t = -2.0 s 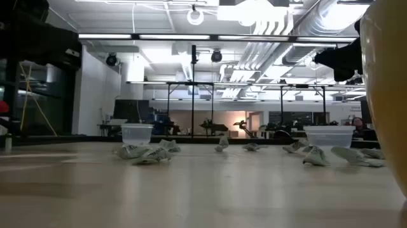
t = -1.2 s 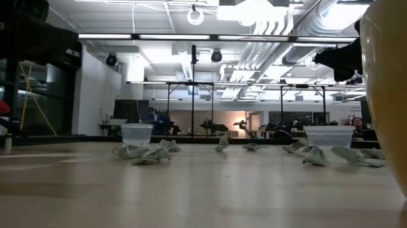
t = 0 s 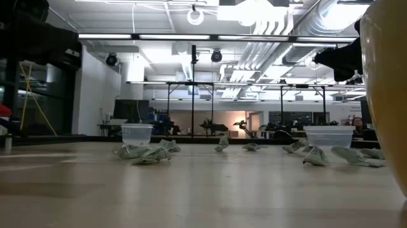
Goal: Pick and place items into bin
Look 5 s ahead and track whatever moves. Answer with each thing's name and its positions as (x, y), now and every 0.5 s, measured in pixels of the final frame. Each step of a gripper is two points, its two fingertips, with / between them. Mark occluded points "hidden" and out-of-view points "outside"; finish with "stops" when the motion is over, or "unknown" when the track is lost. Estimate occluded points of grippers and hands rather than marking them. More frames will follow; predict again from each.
robot's right gripper: (316, 58)/(315, 58) (316, 58)/(315, 58) (316, 58)/(315, 58) (316, 58)/(315, 58) (315, 52)/(314, 53) (307, 41)/(303, 49) (289, 84)/(283, 85) (299, 131)/(292, 128) (307, 150)/(300, 144) (302, 149)/(296, 143) (297, 147)/(289, 140)

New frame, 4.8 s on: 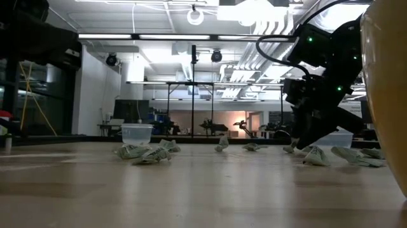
crumpled banknote: (293, 146) (290, 139) (287, 133) (290, 127) (319, 120) (323, 138) (322, 143) stops
crumpled banknote: (254, 147) (254, 147) (254, 147) (254, 147) (254, 147) (254, 147) (254, 147) (254, 147) (273, 131) (297, 111) (318, 99)
robot's right gripper: (298, 147)/(292, 141) (298, 147)/(290, 142) (297, 146)/(295, 145) (294, 115)/(294, 114) (333, 110)/(333, 110) (323, 115)/(321, 112) (251, 107)/(250, 108) (260, 150)/(258, 149) (259, 150)/(258, 150) (279, 122)/(279, 122) (323, 102)/(323, 101)

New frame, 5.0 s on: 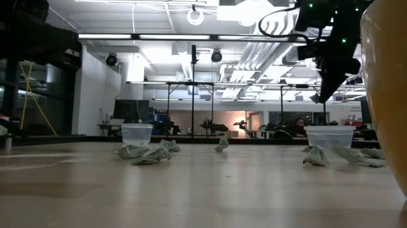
crumpled banknote: (318, 99) (328, 143) stops
crumpled banknote: (374, 153) (374, 153) (374, 153) (374, 153) (374, 153) (374, 153) (375, 153) (376, 153) (343, 126) (322, 121) (322, 133)
robot's right gripper: (323, 102)/(323, 101) (328, 108)/(328, 107) (309, 96)/(304, 100) (373, 103)/(354, 108) (380, 141)/(357, 136) (395, 159)/(363, 150) (396, 161)/(369, 153) (378, 151)/(368, 148) (335, 126)/(334, 125) (320, 112)/(320, 112) (304, 111)/(299, 114)

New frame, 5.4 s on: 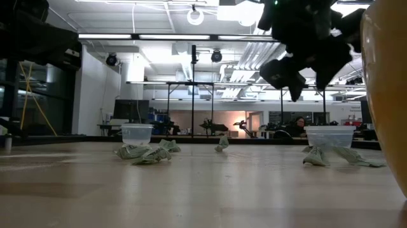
crumpled banknote: (315, 156) (315, 156) (308, 156) (305, 132) (315, 133) (325, 139) stops
robot's right gripper: (316, 91)/(295, 99) (331, 140)/(301, 143) (322, 154)/(306, 154) (313, 138)/(312, 138) (315, 103)/(315, 103) (326, 108)/(324, 108) (259, 82)/(256, 86) (241, 87)/(237, 91) (227, 127)/(225, 129) (224, 132)/(224, 136) (224, 139)/(224, 140)

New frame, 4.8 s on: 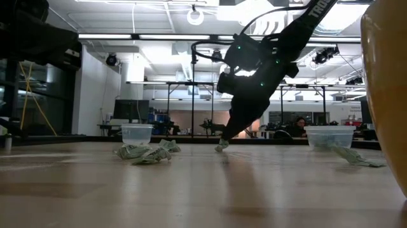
crumpled banknote: (222, 144) (222, 144) (223, 141) (276, 124) (320, 118) (326, 139) stops
robot's left gripper: (77, 39)/(70, 36) (77, 39)/(70, 36) (77, 39)/(70, 36) (77, 40)/(70, 36) (77, 39)/(70, 36) (77, 40)/(70, 36) (77, 40)/(70, 36) (77, 39)/(70, 36) (77, 39)/(70, 36) (79, 39)/(72, 35) (99, 33)/(97, 31)
robot's right gripper: (223, 138)/(223, 140) (225, 140)/(225, 141) (228, 139)/(228, 139) (287, 100)/(287, 100) (330, 110)/(330, 110) (272, 92)/(271, 95) (296, 65)/(295, 67) (313, 66)/(312, 66) stops

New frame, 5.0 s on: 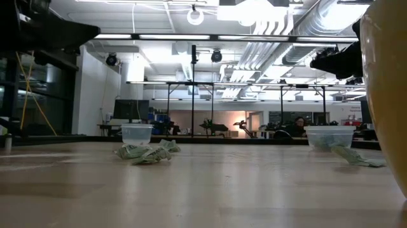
crumpled banknote: (169, 146) (169, 146) (169, 146) (169, 146) (169, 146) (169, 146) (169, 146) (169, 143) (160, 125) (140, 116) (135, 136)
robot's left gripper: (99, 33)/(97, 31) (102, 32)/(100, 30) (102, 23)/(95, 6) (132, 26)/(130, 9) (180, 88)/(184, 82) (183, 131)/(187, 131) (170, 148)/(173, 152) (177, 151)/(177, 154) (163, 118)/(163, 120) (139, 113)/(139, 113) (137, 113)/(139, 115)
robot's right gripper: (311, 66)/(311, 67) (311, 66)/(311, 67) (311, 66)/(311, 67) (311, 66)/(311, 67) (312, 66)/(311, 67) (311, 74)/(310, 74) (310, 78)/(310, 79) stops

